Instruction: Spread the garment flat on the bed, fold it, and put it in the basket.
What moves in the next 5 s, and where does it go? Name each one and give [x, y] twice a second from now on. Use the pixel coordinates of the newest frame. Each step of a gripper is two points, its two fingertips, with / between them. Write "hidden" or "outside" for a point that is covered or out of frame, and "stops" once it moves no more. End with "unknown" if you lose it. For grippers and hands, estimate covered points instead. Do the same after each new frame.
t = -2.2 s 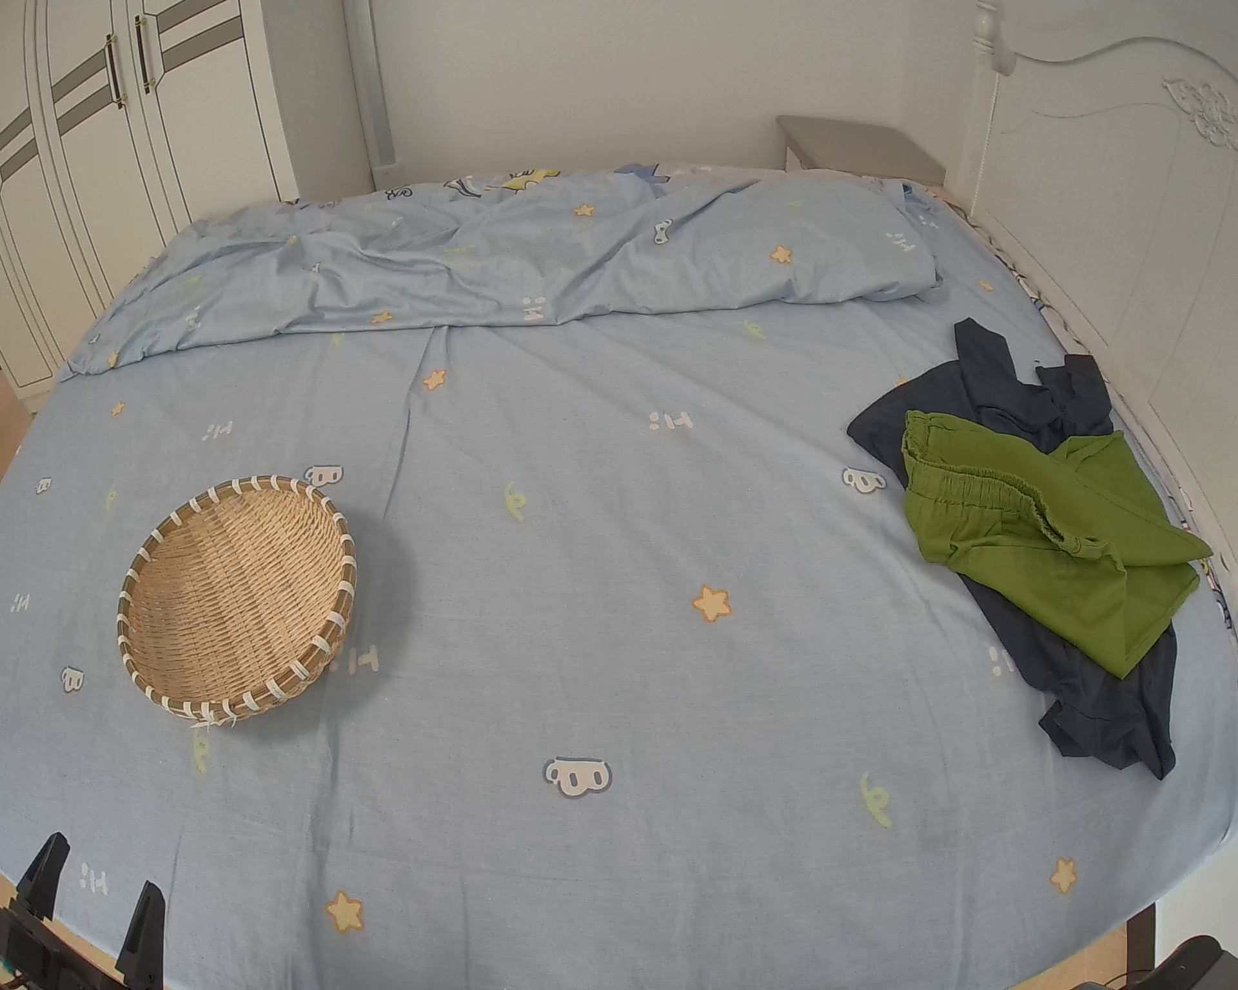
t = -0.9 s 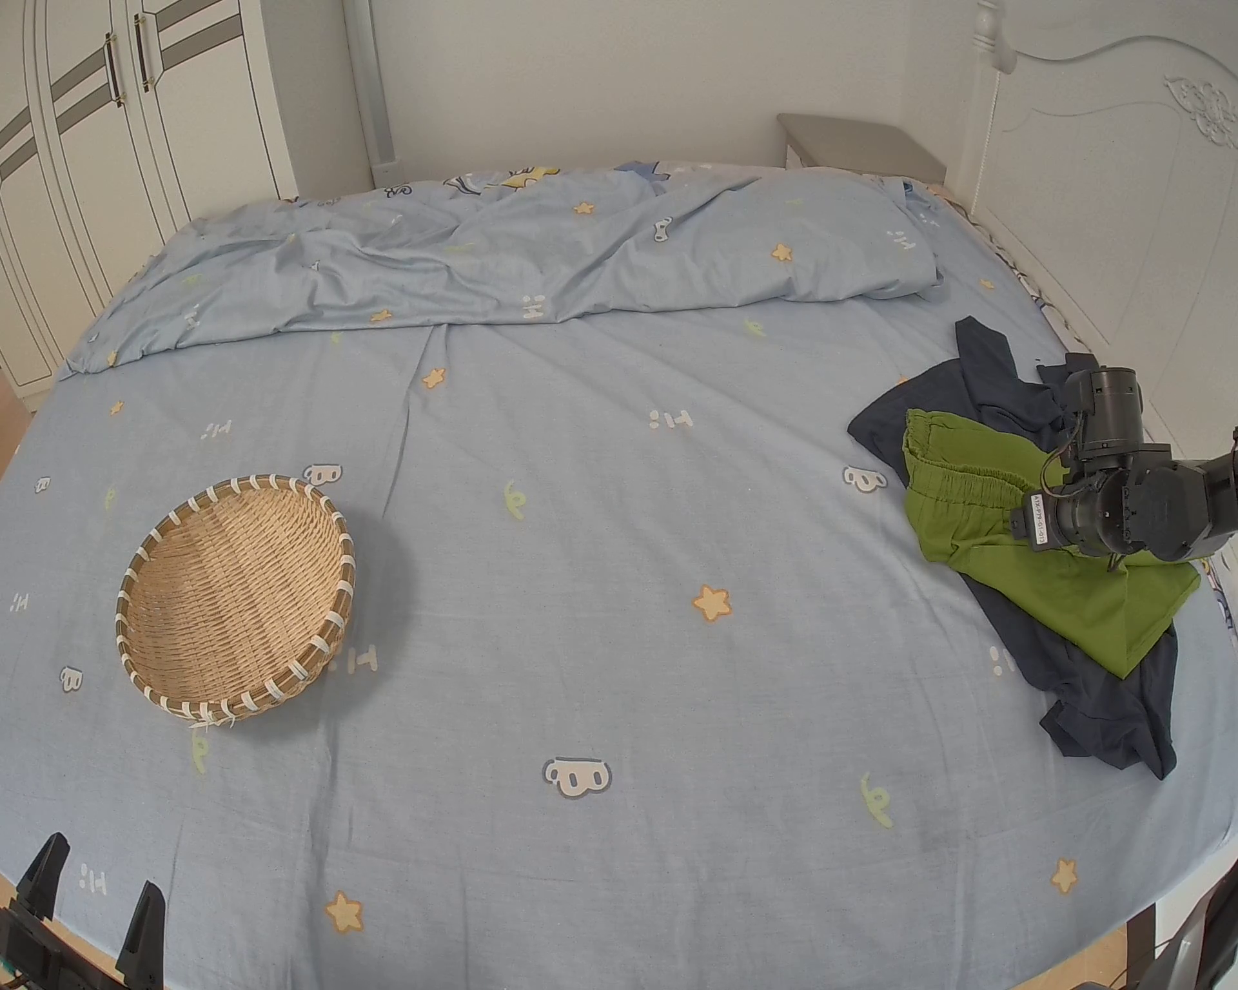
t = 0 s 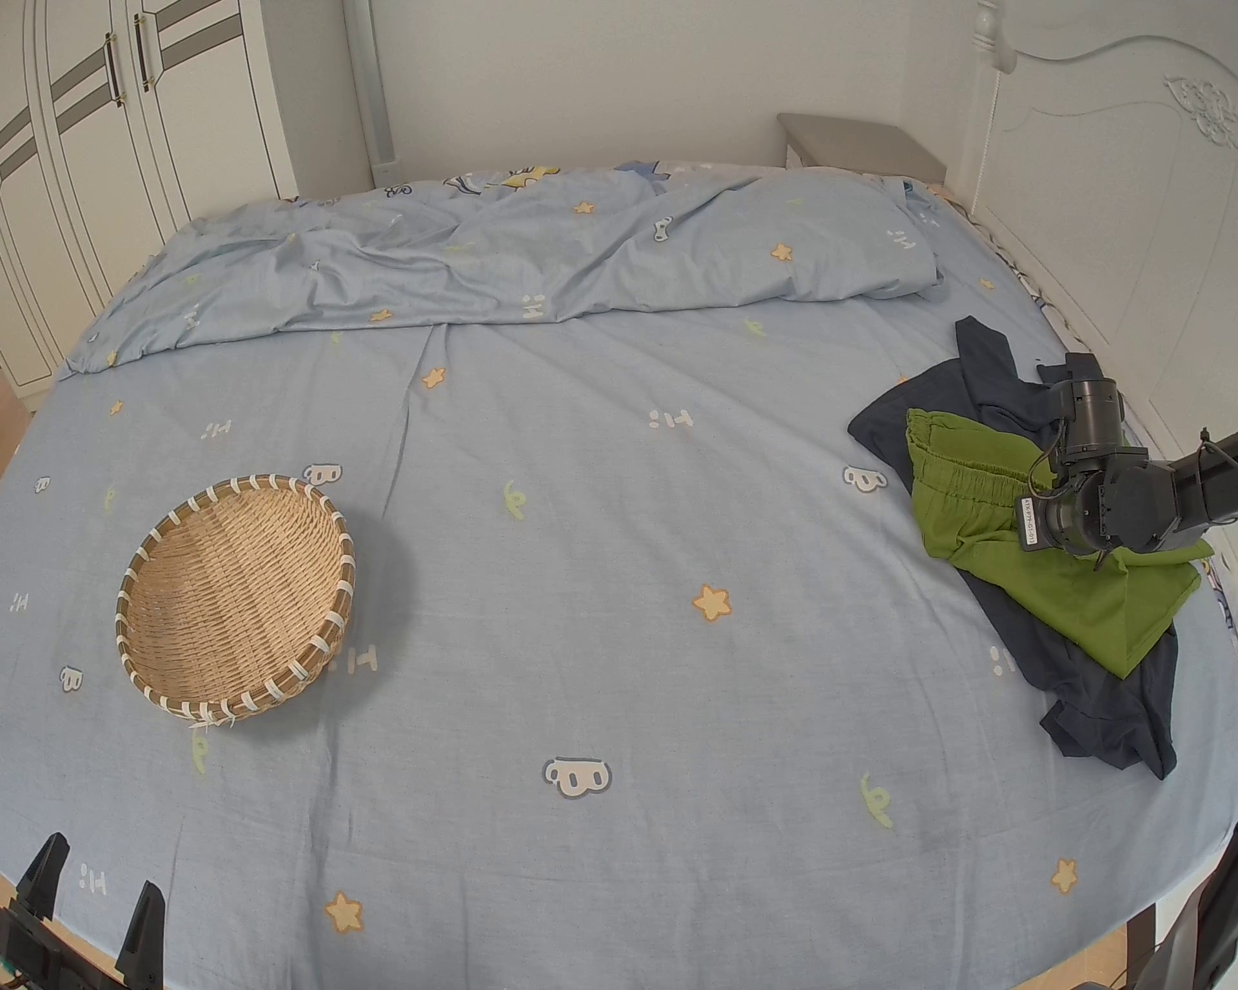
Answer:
green drawstring shorts: [1050, 528] [1036, 539] [1018, 553] [887, 637] [754, 708] [725, 768] stops
robot's left gripper: [58, 830]/[146, 881] [58, 830]/[146, 881] [58, 830]/[146, 881] [58, 830]/[146, 881] [58, 830]/[146, 881] [58, 830]/[146, 881] [58, 830]/[148, 882] [27, 804]/[111, 859] [135, 802]/[133, 893] [372, 865]/[432, 907] [433, 892]/[508, 910]
robot's right gripper: [1041, 519]/[1049, 517] [1045, 542]/[1054, 538] [955, 602]/[966, 599] [732, 697]/[750, 690] [504, 751]/[546, 735] [477, 815]/[629, 752] [824, 693]/[915, 679] [1015, 714]/[1057, 715] [1023, 707]/[1061, 706] [1006, 749]/[1048, 734] [987, 770]/[1032, 749]

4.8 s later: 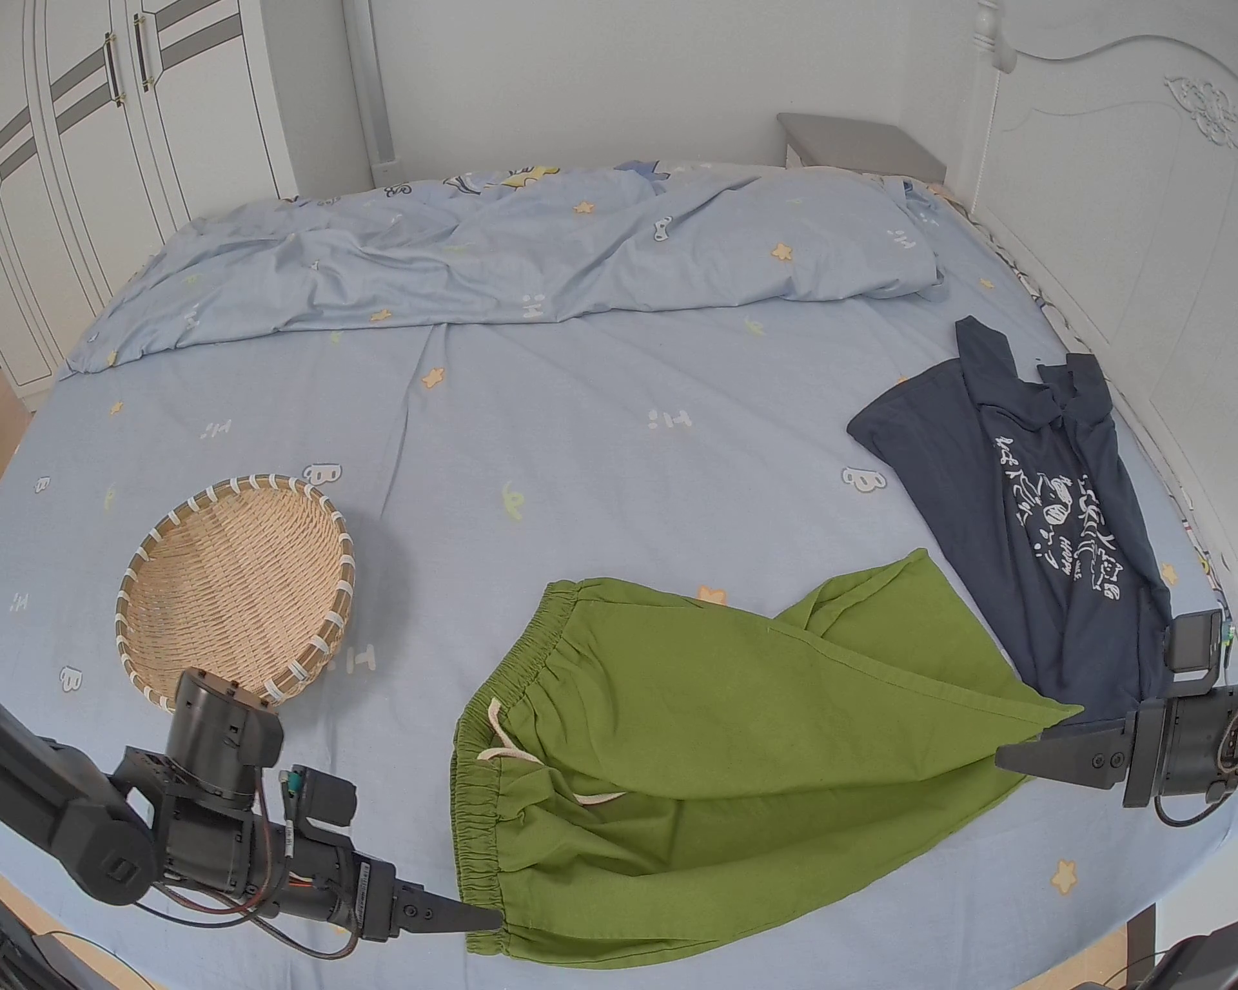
green drawstring shorts: [725, 768] [725, 768] [725, 768] [723, 766] [683, 766] [675, 767] [667, 767] [664, 770] [659, 781] [651, 804] [648, 817]
robot's left gripper: [418, 884]/[491, 912] [458, 881]/[532, 894] [481, 900]/[523, 906] [473, 900]/[480, 900] [390, 887]/[397, 886] [371, 883]/[378, 882] [367, 881]/[373, 881] [366, 881]/[372, 880] [357, 887]/[363, 885] [333, 921]/[339, 921] [335, 925]/[341, 925]
robot's right gripper: [994, 760]/[1037, 740] [985, 773]/[1031, 752] [985, 774]/[1030, 753] [983, 788]/[1029, 766] [964, 860]/[1021, 833] [954, 858]/[1009, 841] [934, 850]/[985, 837] [927, 841]/[975, 828] [954, 849]/[958, 848] [964, 889]/[968, 887] [962, 914]/[966, 912]

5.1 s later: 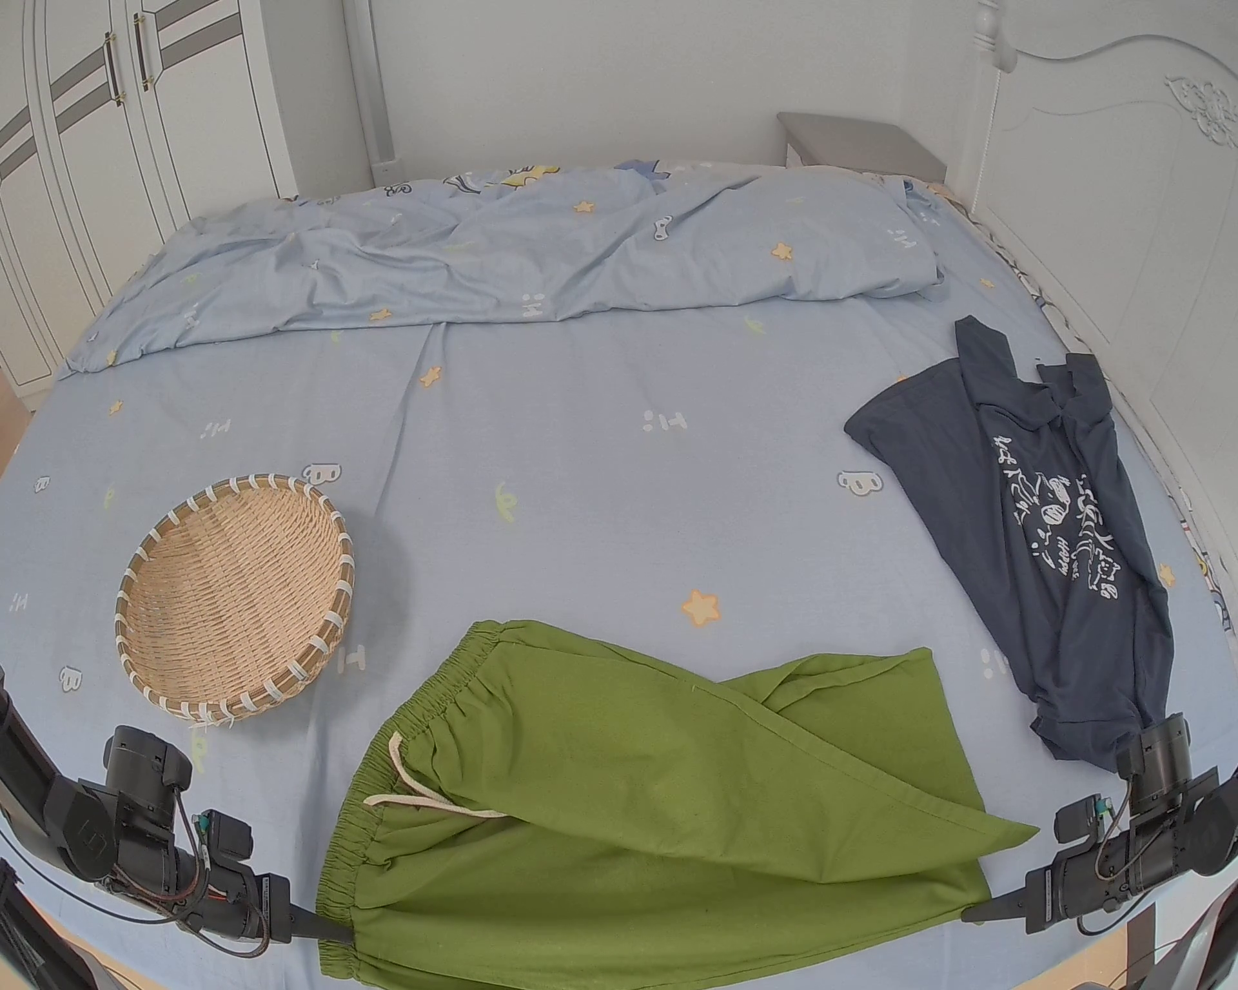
robot's left gripper: [335, 929]/[342, 929] [310, 936]/[370, 939] [294, 857]/[351, 852] [356, 637]/[416, 617] [408, 553]/[465, 520] [450, 610]/[515, 592] [472, 624]/[536, 609] [497, 626]/[504, 624] [476, 602]/[483, 600] [473, 595]/[481, 593] [472, 591]/[479, 589]
robot's right gripper: [961, 916]/[965, 915] [937, 923]/[987, 903] [982, 858]/[1030, 833] [1035, 707]/[1081, 687] [1027, 674]/[1077, 652] [1024, 679]/[1074, 655] [1016, 691]/[1066, 665] [1015, 692]/[1066, 666] [1013, 703]/[1064, 679] [1000, 778]/[1052, 761] [959, 773]/[1012, 750]

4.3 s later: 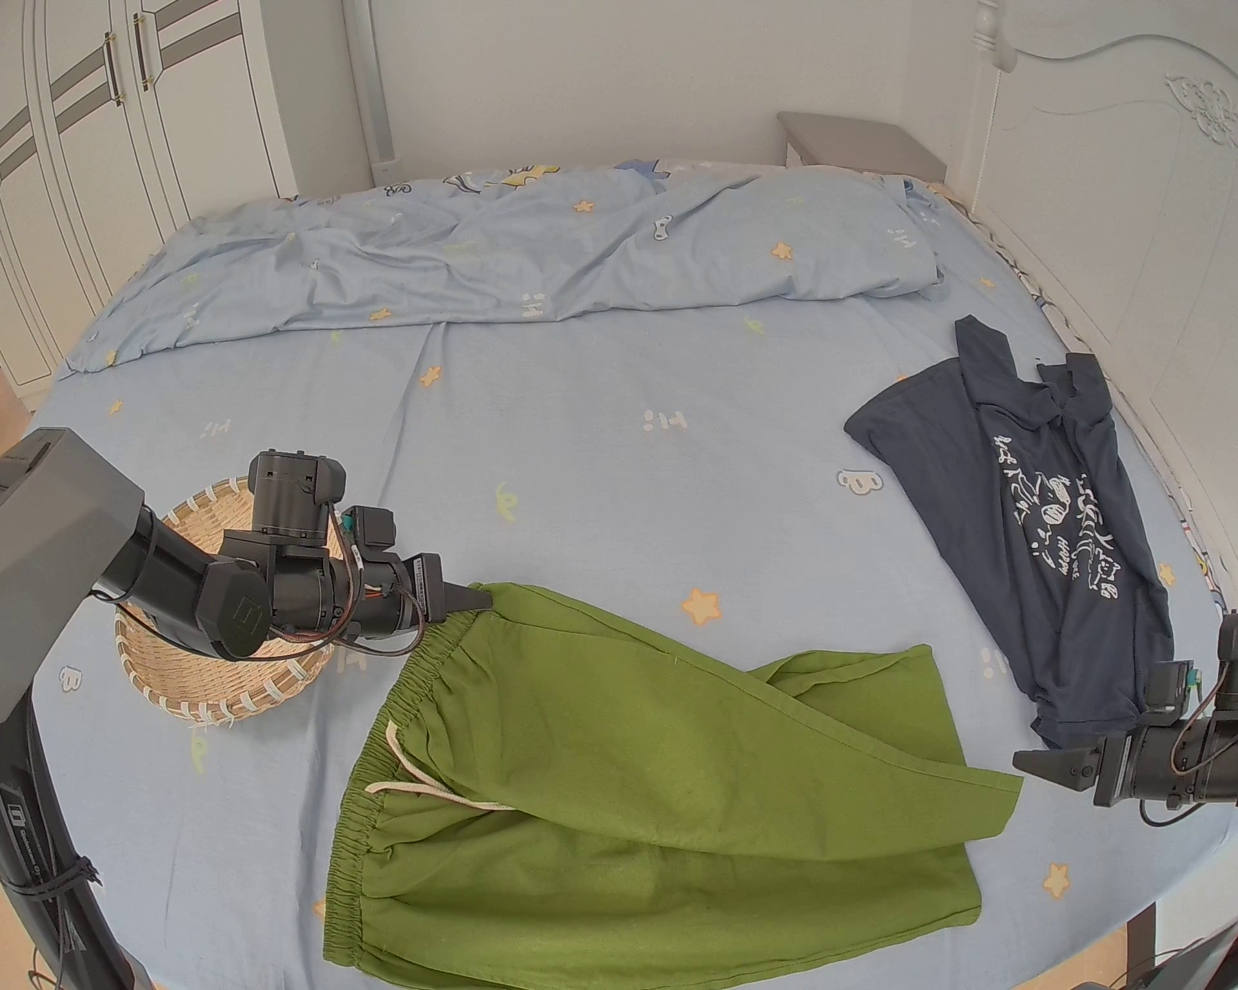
green drawstring shorts: [642, 802] [641, 800] [640, 799] [638, 797] [645, 777] [652, 758] [652, 723] [656, 706] [656, 697] stops
robot's left gripper: [474, 596]/[481, 594] [473, 592]/[480, 590] [471, 590]/[479, 587] [465, 587]/[472, 584] [457, 575]/[464, 573] [429, 555]/[436, 553] [392, 518]/[399, 515] [381, 511]/[388, 508] [380, 498]/[386, 496] [372, 489]/[379, 487] [362, 488]/[379, 482]
robot's right gripper: [1011, 760]/[1062, 742] [975, 774]/[1028, 755] [945, 805]/[998, 781] [971, 798]/[975, 796] [984, 763]/[987, 762] [983, 590]/[987, 590] [942, 480]/[946, 479] [910, 430]/[914, 430] [882, 423]/[886, 423] [875, 419]/[880, 419] [872, 416]/[877, 416]

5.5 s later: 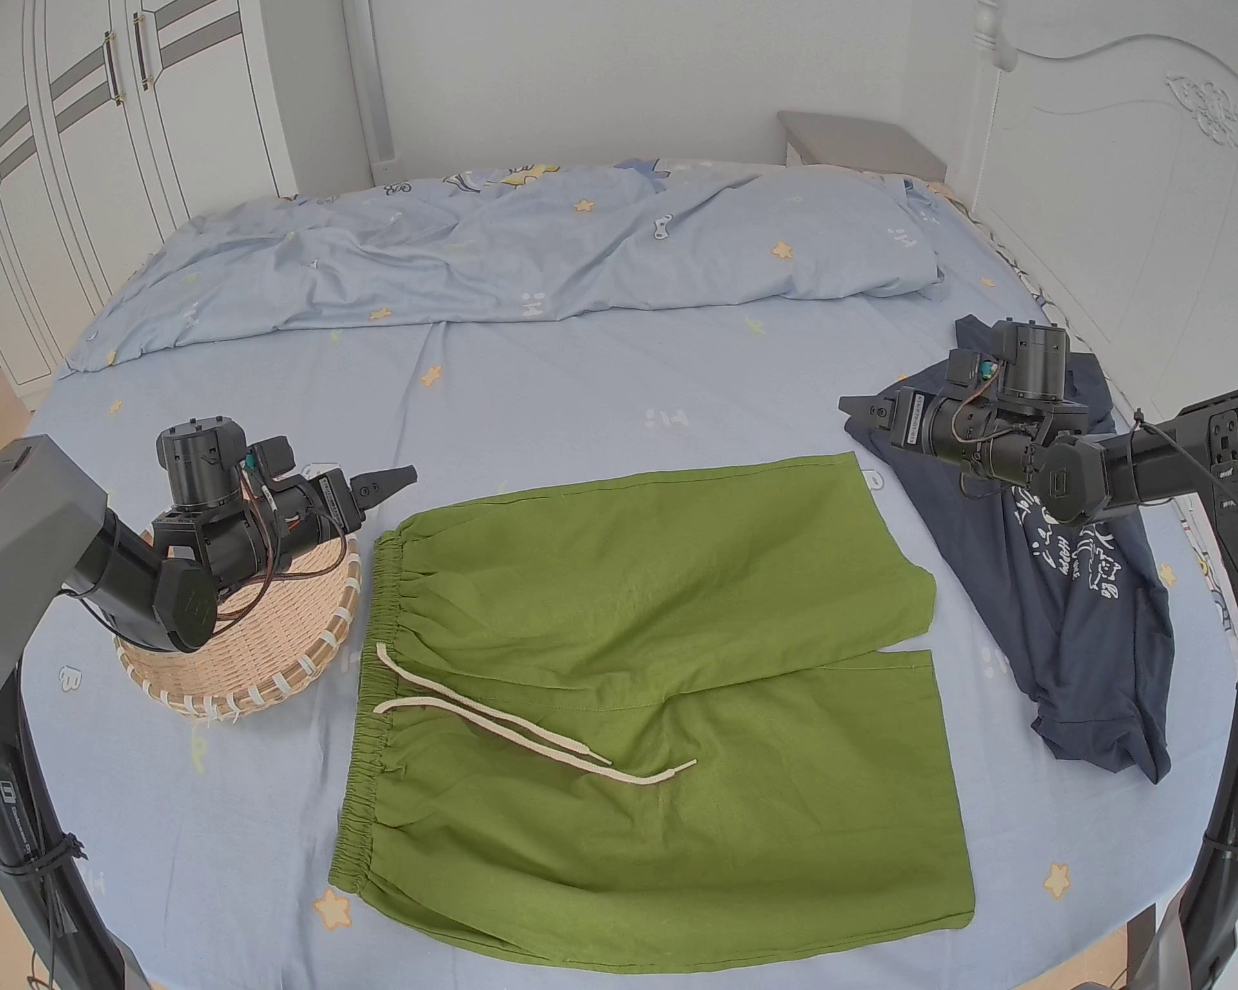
robot's left gripper: [348, 491]/[407, 469] [354, 486]/[415, 457] [338, 745]/[389, 718] [328, 888]/[381, 882] [333, 899]/[388, 895] [334, 873]/[388, 866] [364, 872]/[370, 871] stops
robot's right gripper: [837, 408]/[903, 420] [879, 437]/[945, 462] [946, 680]/[1009, 698] [988, 823]/[1039, 827] [992, 834]/[1042, 836] [995, 831]/[1044, 833] [983, 857]/[1031, 855] [935, 925]/[990, 906] [914, 937]/[966, 918] [905, 925]/[953, 909] [930, 914]/[938, 911]

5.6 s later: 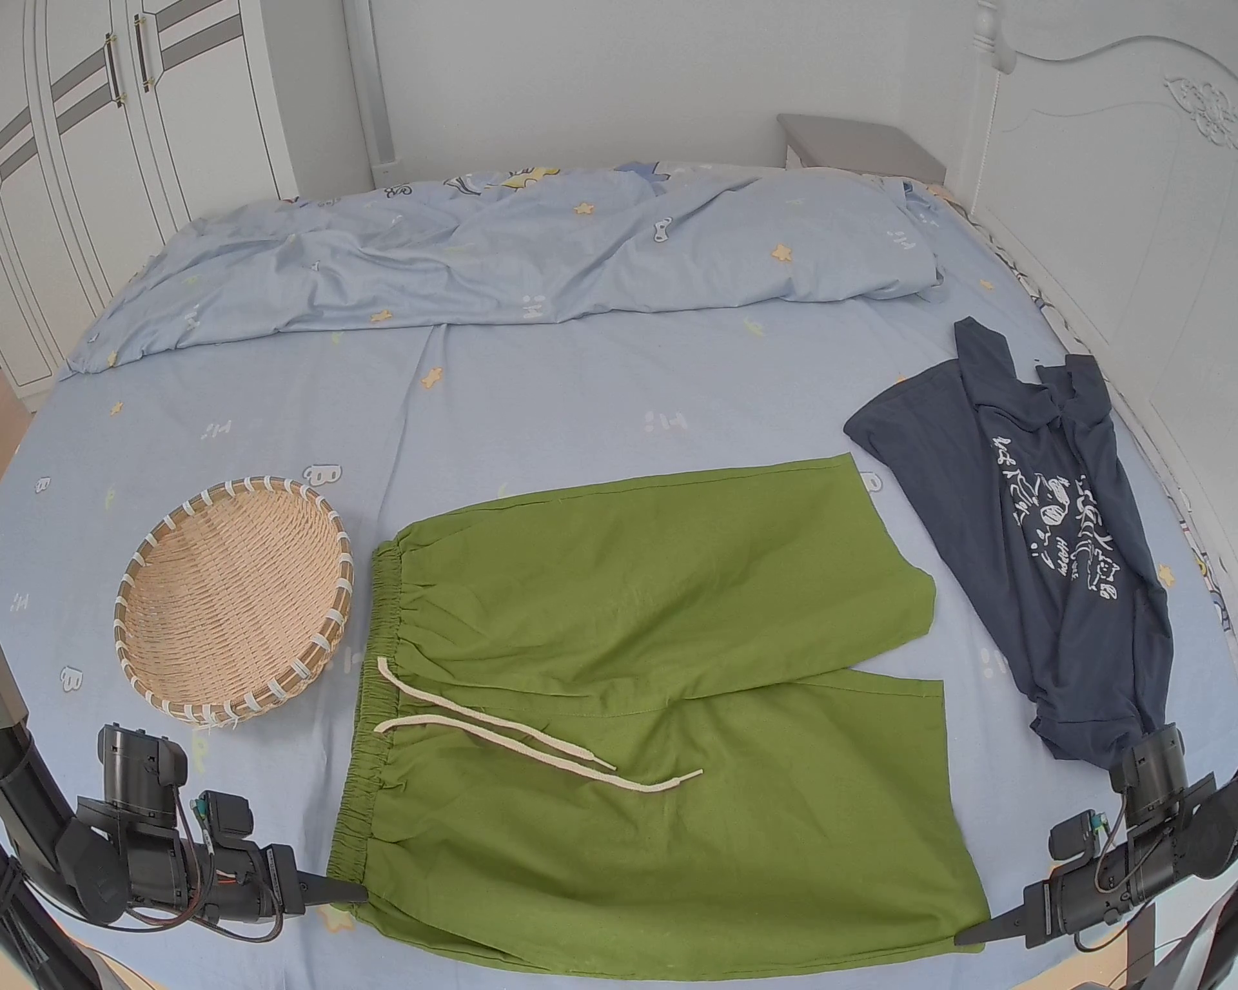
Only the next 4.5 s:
green drawstring shorts: [660, 725] [663, 756] [662, 764] [660, 715] [676, 662] [670, 640] stops
robot's left gripper: [352, 888]/[358, 887] [342, 952]/[348, 950] [327, 984]/[333, 983] [319, 881]/[324, 878] [324, 764]/[330, 758] [309, 723]/[315, 716] [313, 695]/[318, 688] [319, 685]/[324, 678] [303, 709]/[349, 646] [330, 674]/[381, 607]
robot's right gripper: [951, 942]/[954, 940] [981, 985]/[985, 983] [1003, 950]/[1006, 949] [1044, 734]/[1047, 734] [999, 561]/[1003, 563] [946, 477]/[950, 479] [931, 435]/[935, 438] [909, 439]/[914, 441] [871, 442]/[919, 466] [867, 455]/[922, 482]

